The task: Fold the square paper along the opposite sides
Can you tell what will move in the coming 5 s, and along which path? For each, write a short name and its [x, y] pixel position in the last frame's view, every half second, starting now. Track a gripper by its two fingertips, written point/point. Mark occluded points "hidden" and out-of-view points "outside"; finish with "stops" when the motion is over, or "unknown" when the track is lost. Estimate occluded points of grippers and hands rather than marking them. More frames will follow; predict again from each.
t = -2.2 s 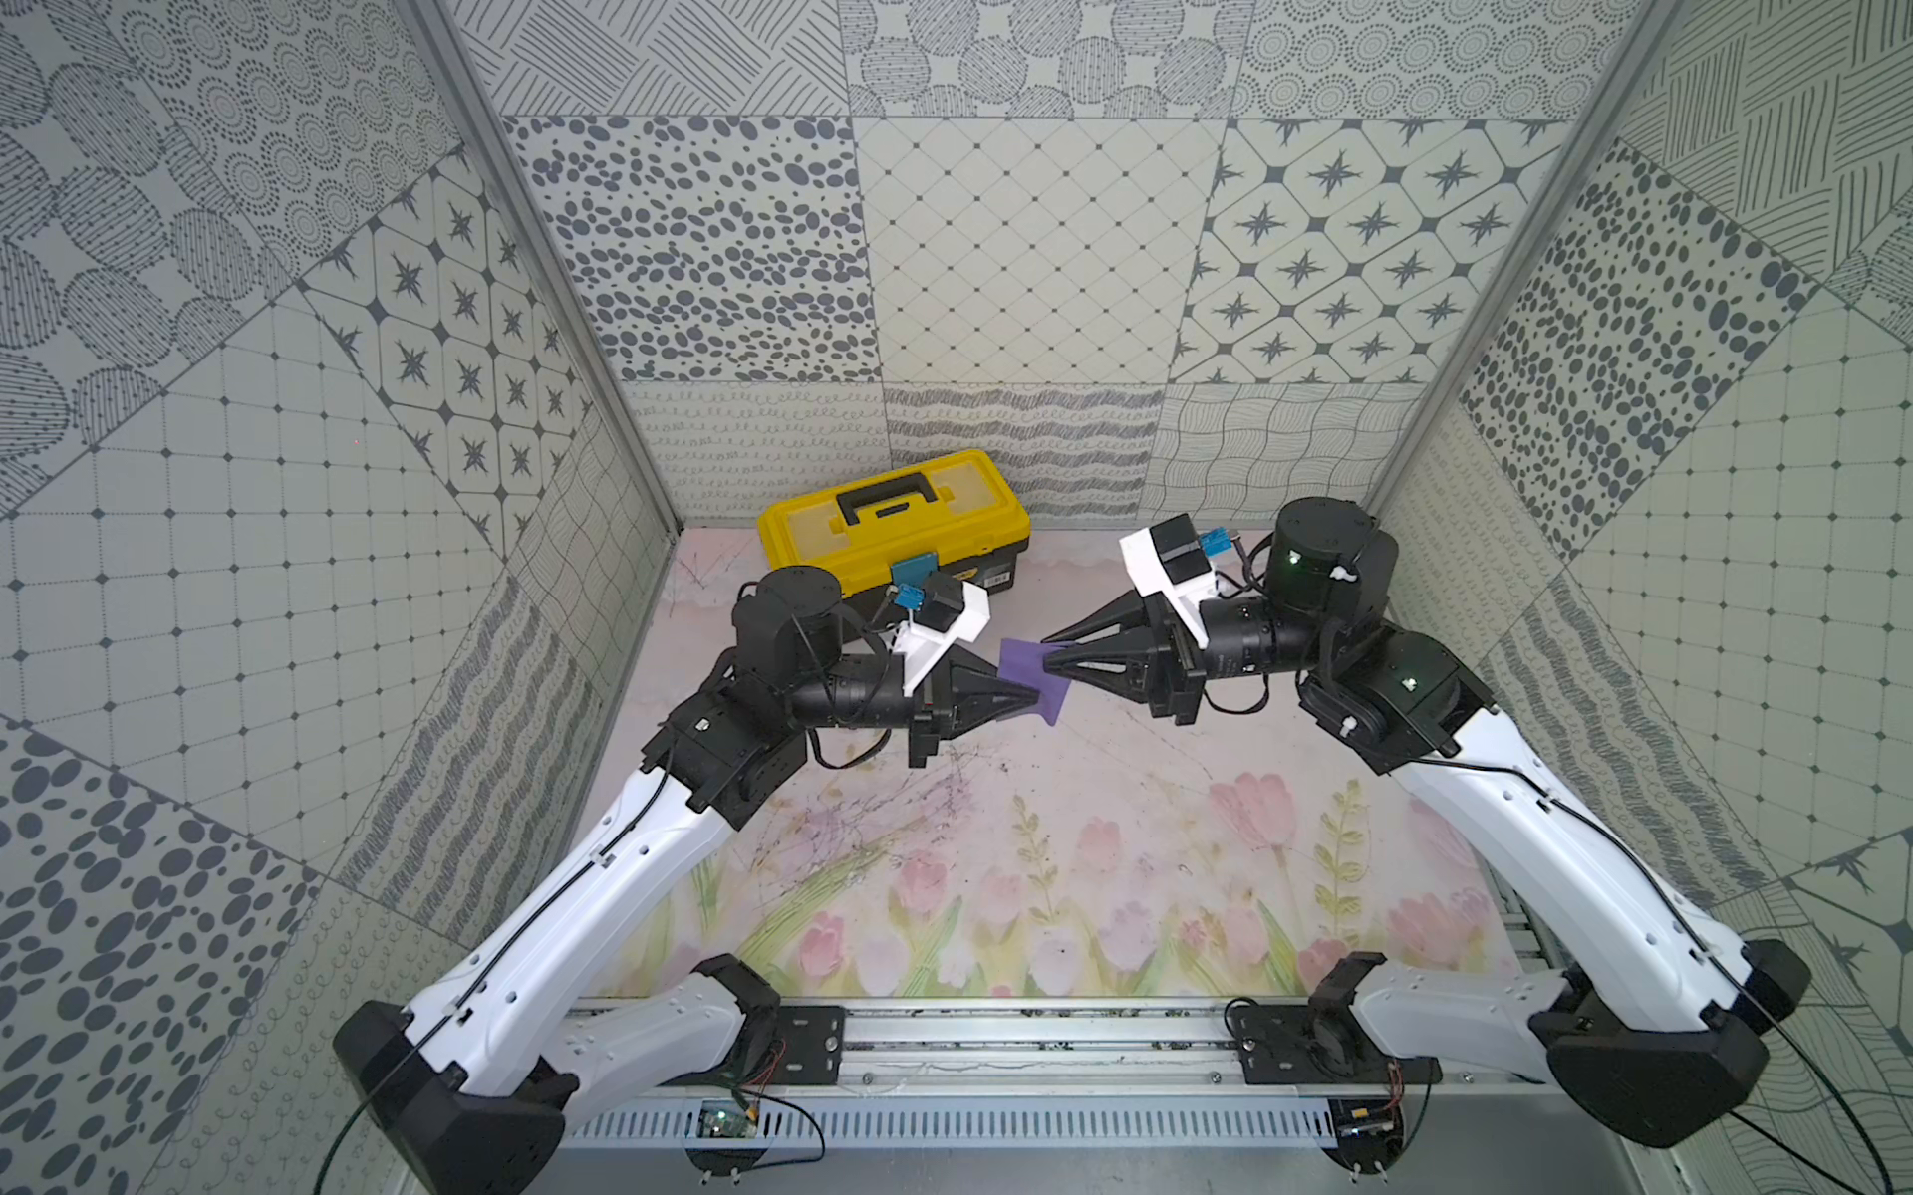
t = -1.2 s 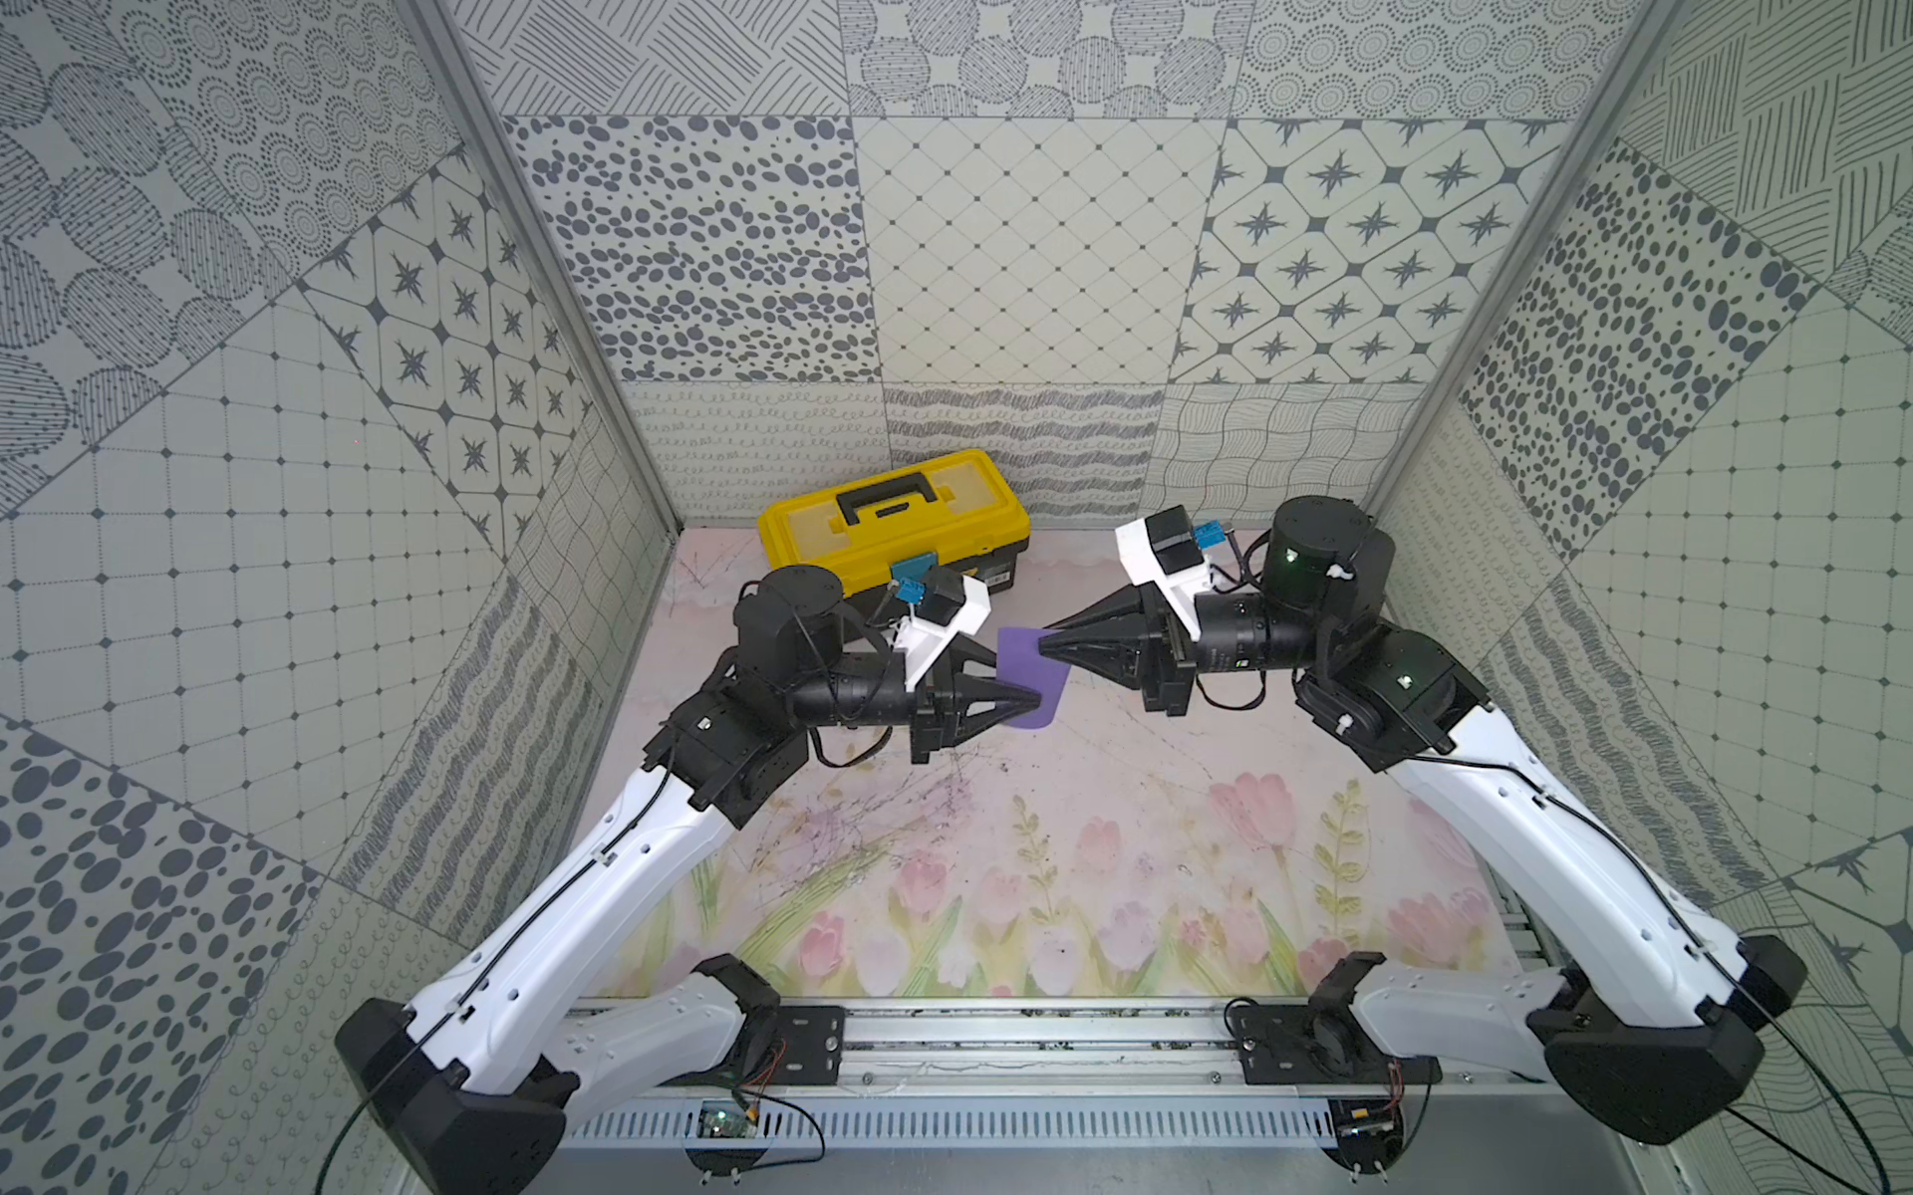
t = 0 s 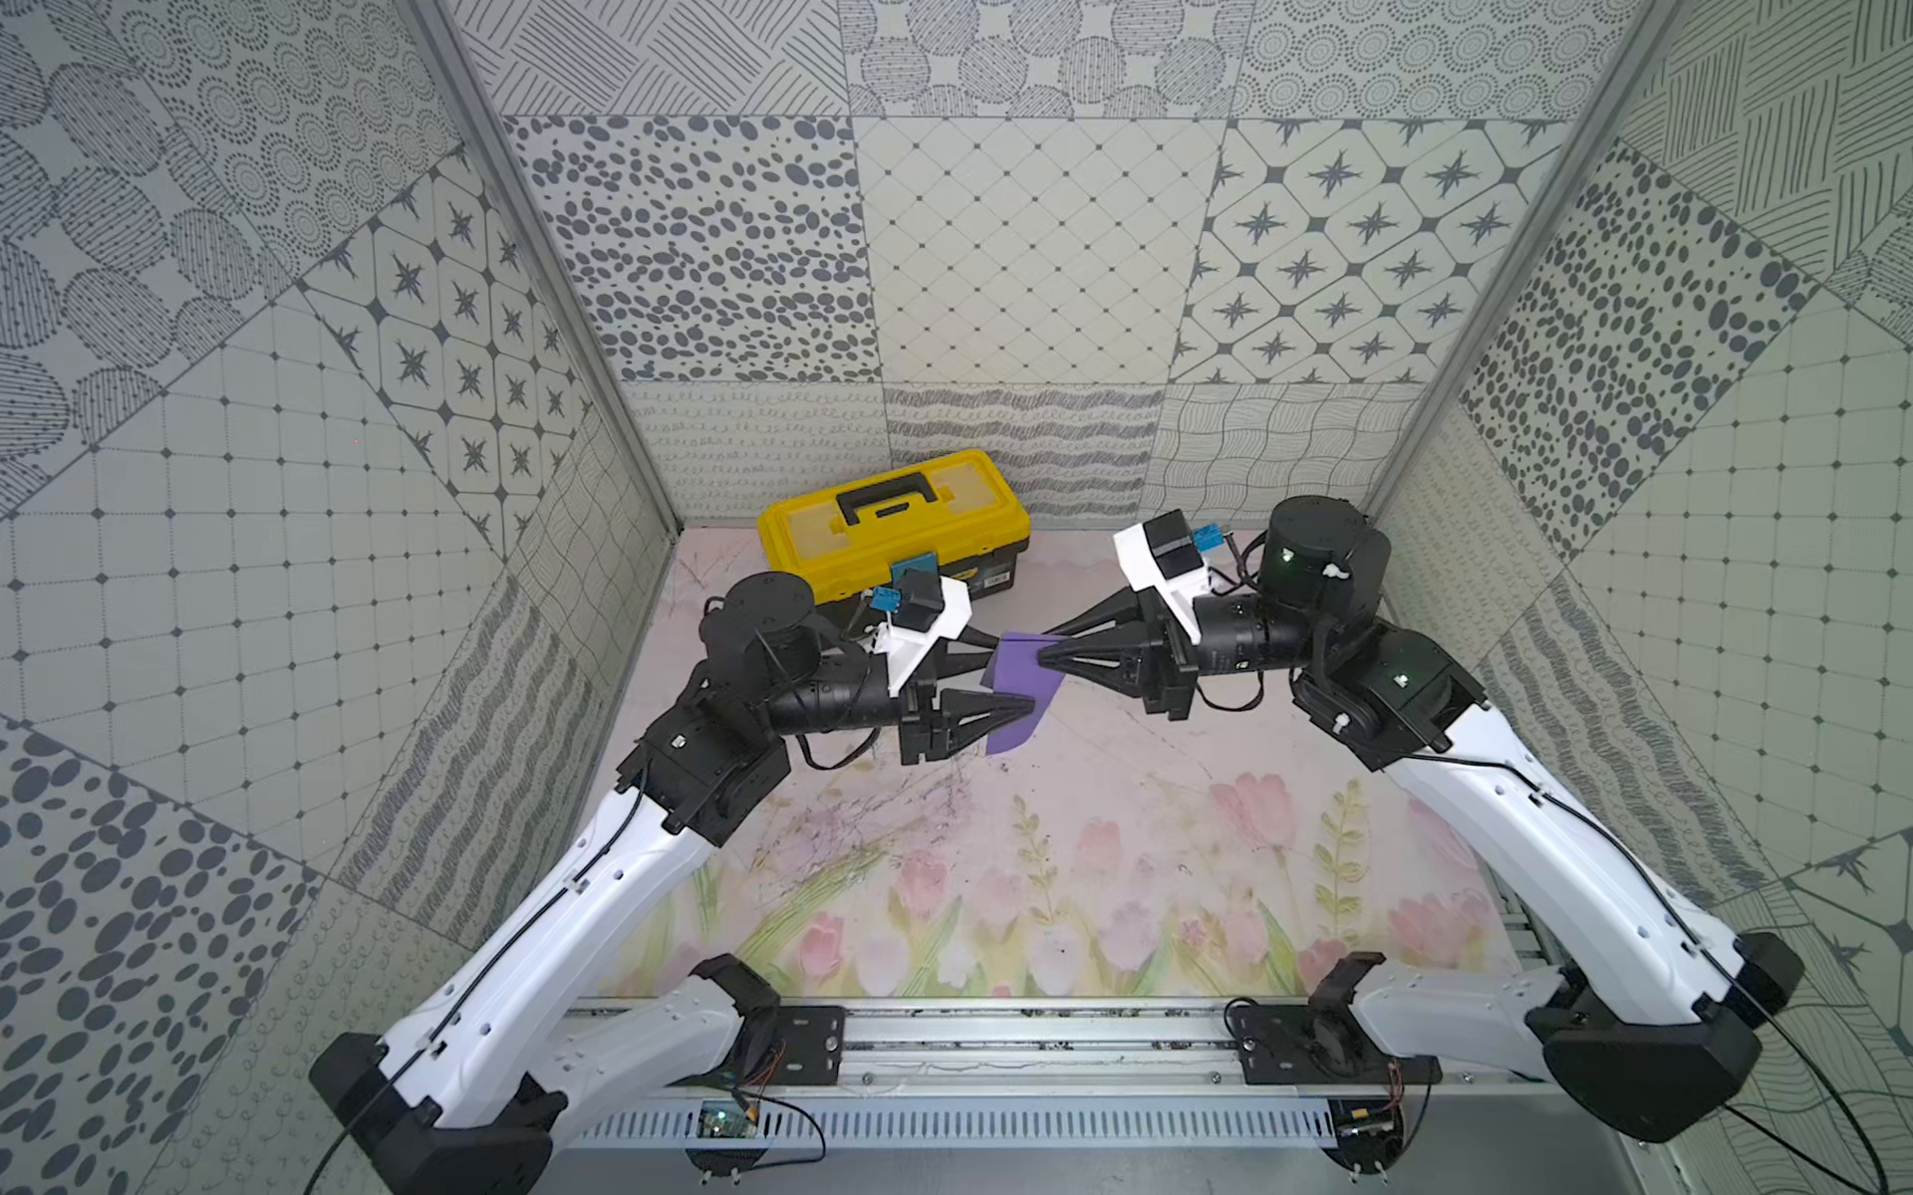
robot's left gripper: [1020, 652]/[1031, 704] [996, 652]/[1012, 718] [1009, 645]/[1025, 709] [1011, 663]/[1023, 732] [1018, 662]/[1031, 733] [1023, 680]/[1030, 713] [1028, 686]/[1030, 703] [1030, 692]/[1032, 703] [1027, 693]/[1028, 705] [1019, 675]/[1022, 686] [1019, 665]/[1023, 679]
robot's right gripper: [1040, 656]/[1038, 645] [1035, 658]/[1034, 647] [1032, 670]/[1030, 659] [1025, 653]/[1024, 643] [1021, 645]/[1020, 636] [1019, 643]/[1018, 633] [1019, 642]/[1018, 633] [1020, 660]/[1017, 607] [1036, 689]/[1031, 646] [1035, 700]/[1032, 674] [1036, 696]/[1034, 680]

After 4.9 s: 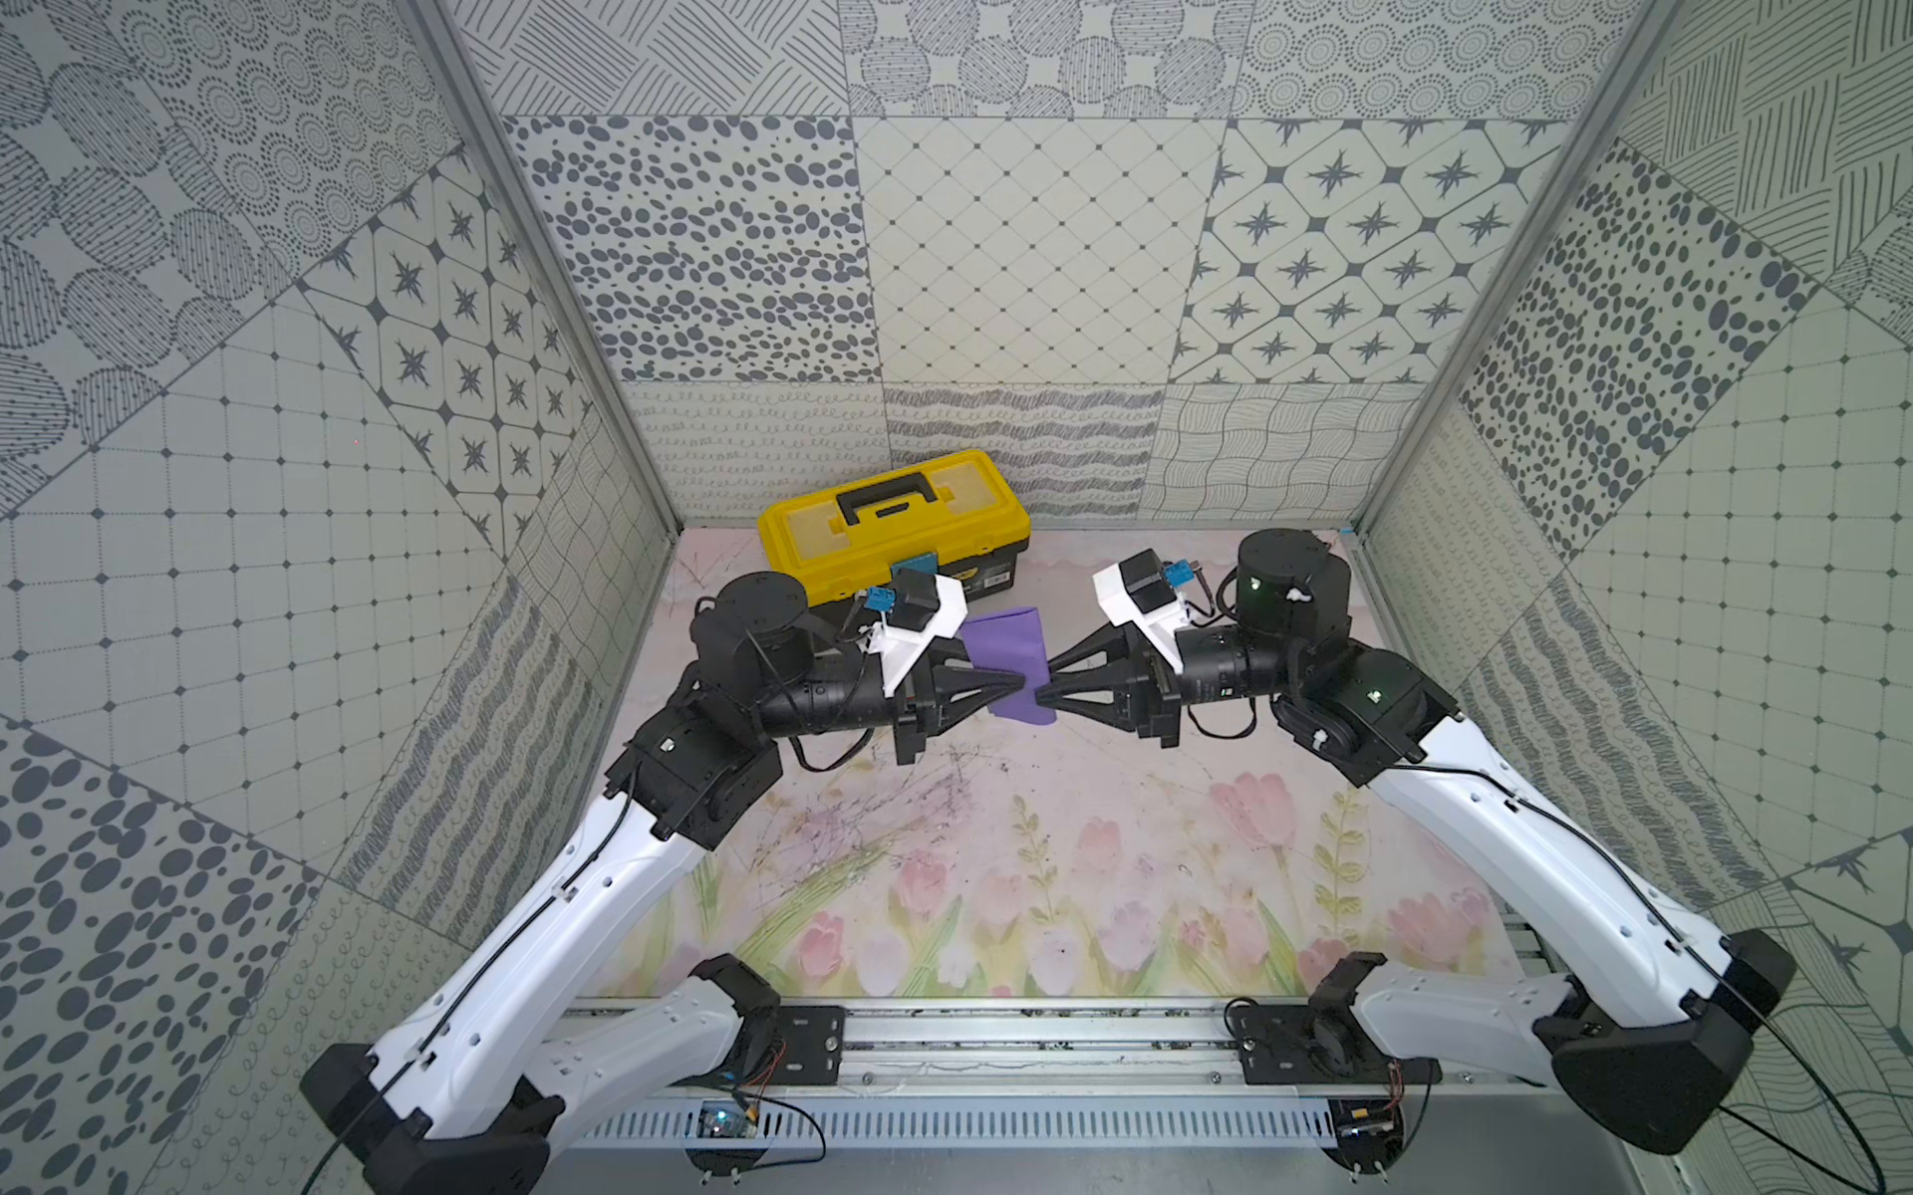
robot's right gripper: [1036, 697]/[1034, 679] [1036, 693]/[1035, 683] [1036, 691]/[1035, 683] [1035, 691]/[1034, 682] [1036, 695]/[1034, 678] [1033, 695]/[1030, 665] [1030, 684]/[1029, 681] [1033, 681]/[1031, 661] [1034, 671]/[1033, 656] [1036, 661]/[1036, 658] [1034, 655]/[1033, 643]

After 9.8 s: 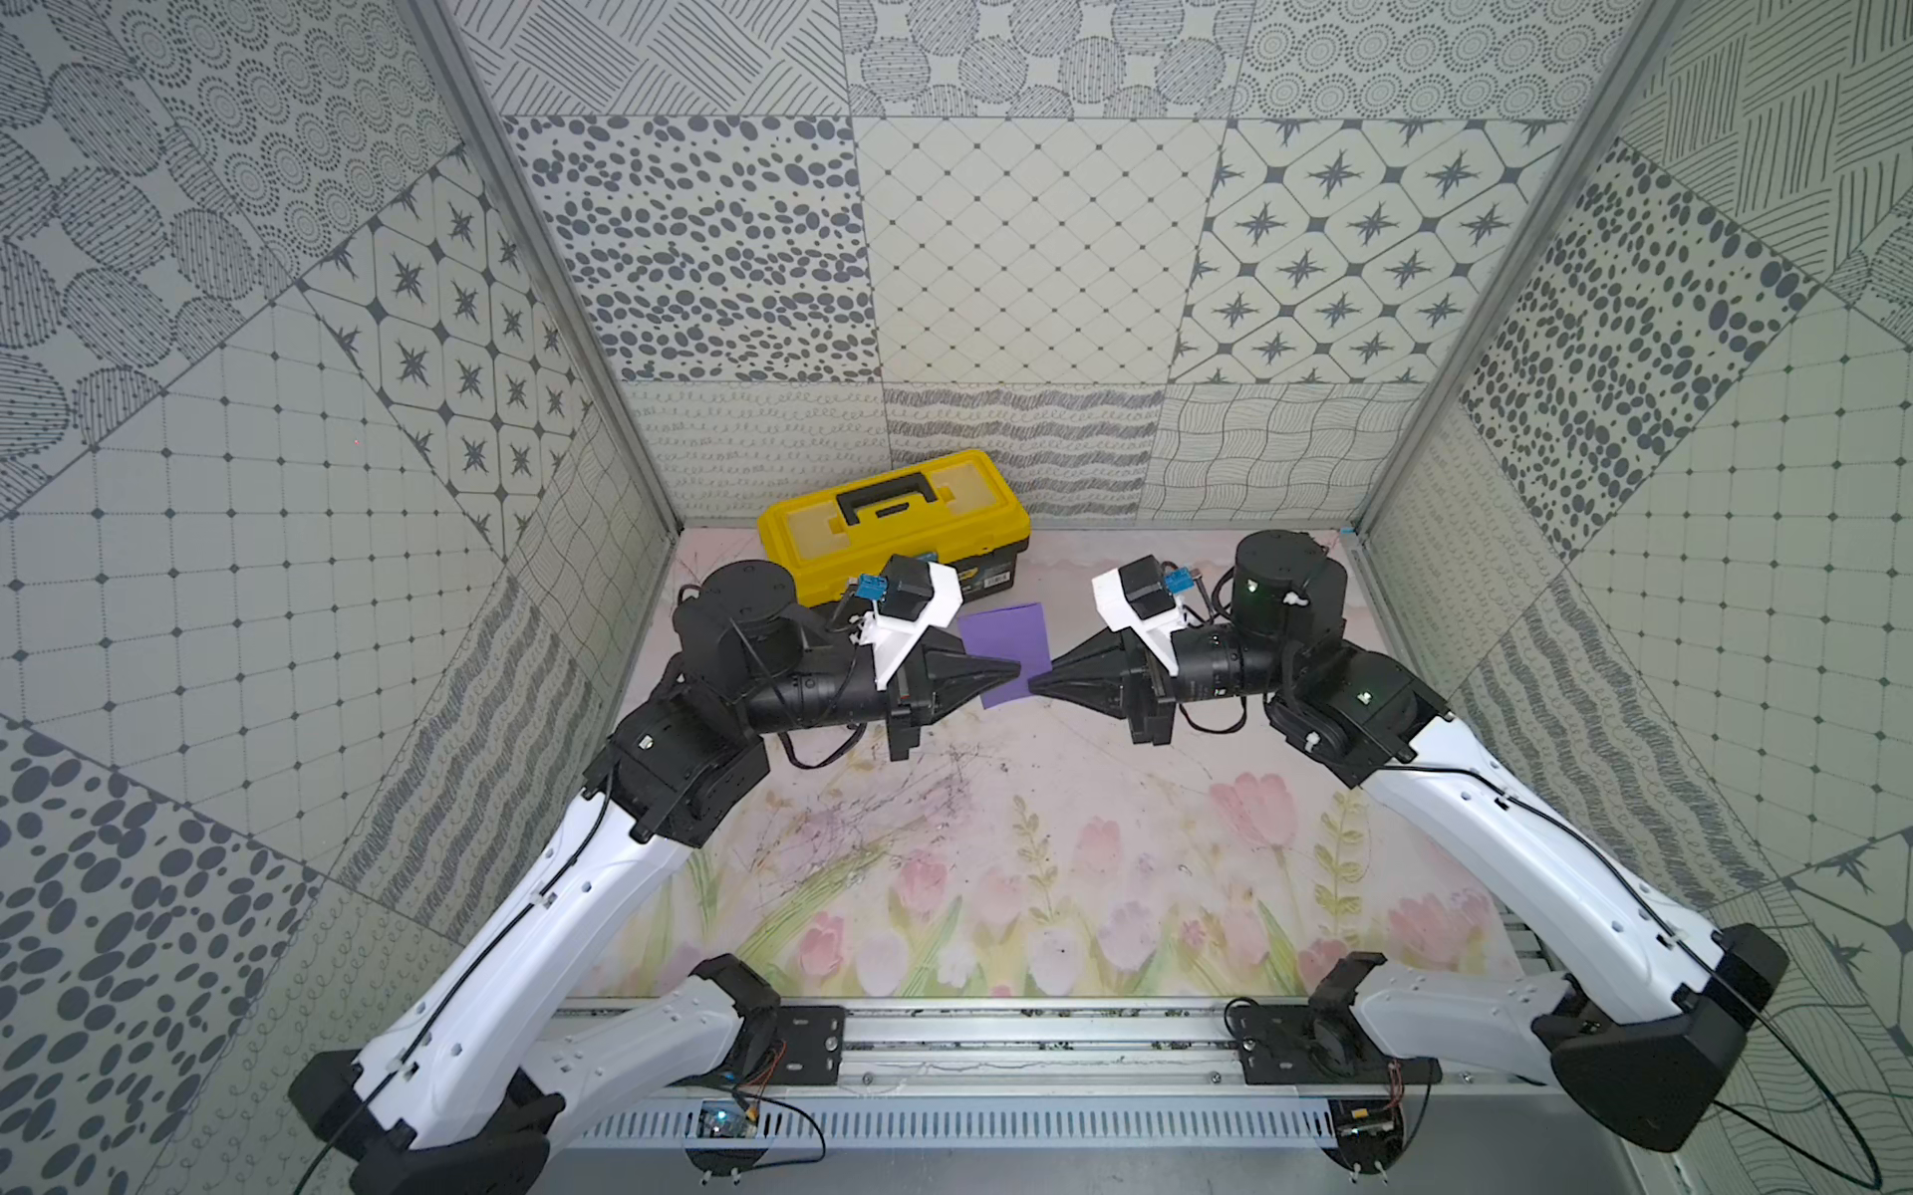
purple paper: [1007, 654] [1007, 654] [1007, 648] [1009, 710] [915, 917] [903, 944] [903, 944] [903, 944] [926, 892] [1015, 794] [1031, 780]
robot's left gripper: [1017, 665]/[1017, 667] [1017, 664]/[1017, 666] [1017, 660]/[1017, 663] [1038, 678]/[1052, 696] [1028, 780]/[1042, 780] [904, 688]/[953, 692] [719, 727]/[784, 706] [689, 721]/[758, 693] [677, 724]/[747, 693] [692, 724]/[763, 695] [712, 706]/[791, 684]
robot's right gripper: [1031, 683]/[1031, 680] [1032, 686]/[1032, 683] [1042, 709]/[1042, 706] [1121, 694]/[1174, 642] [1133, 706]/[1191, 677] [1080, 758]/[1126, 738] [957, 915]/[971, 897] [887, 957]/[899, 938] [897, 915]/[915, 901] [989, 787]/[1016, 784] [1060, 658]/[1113, 643]

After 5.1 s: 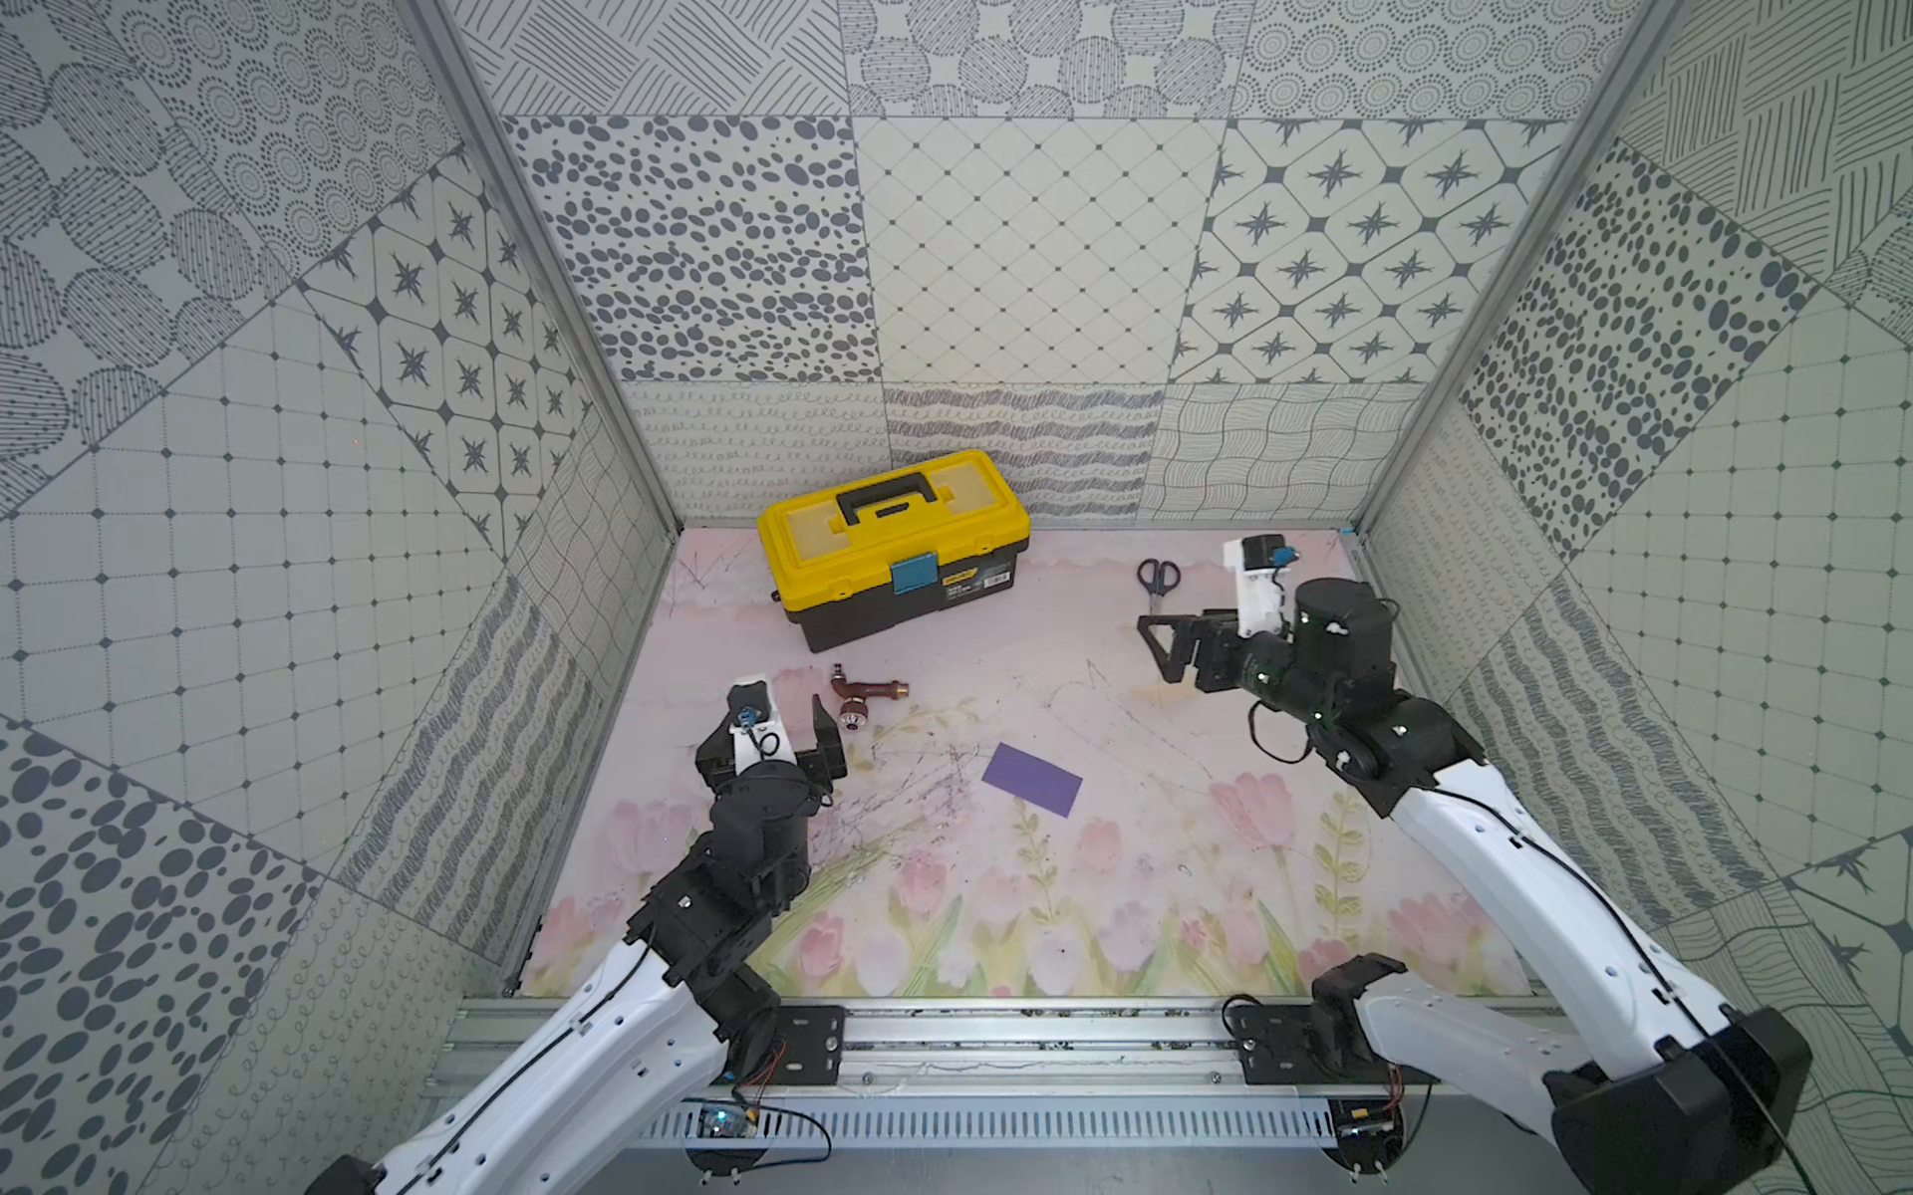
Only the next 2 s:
robot's left gripper: [732, 714]/[812, 699] [713, 762]/[782, 742] [774, 707]/[841, 700] [787, 699]/[854, 697] [791, 699]/[856, 698]
robot's right gripper: [1139, 623]/[1201, 618] [1255, 697]/[1330, 706] [1311, 683]/[1384, 706] [1239, 675]/[1305, 682] [1221, 677]/[1287, 679]

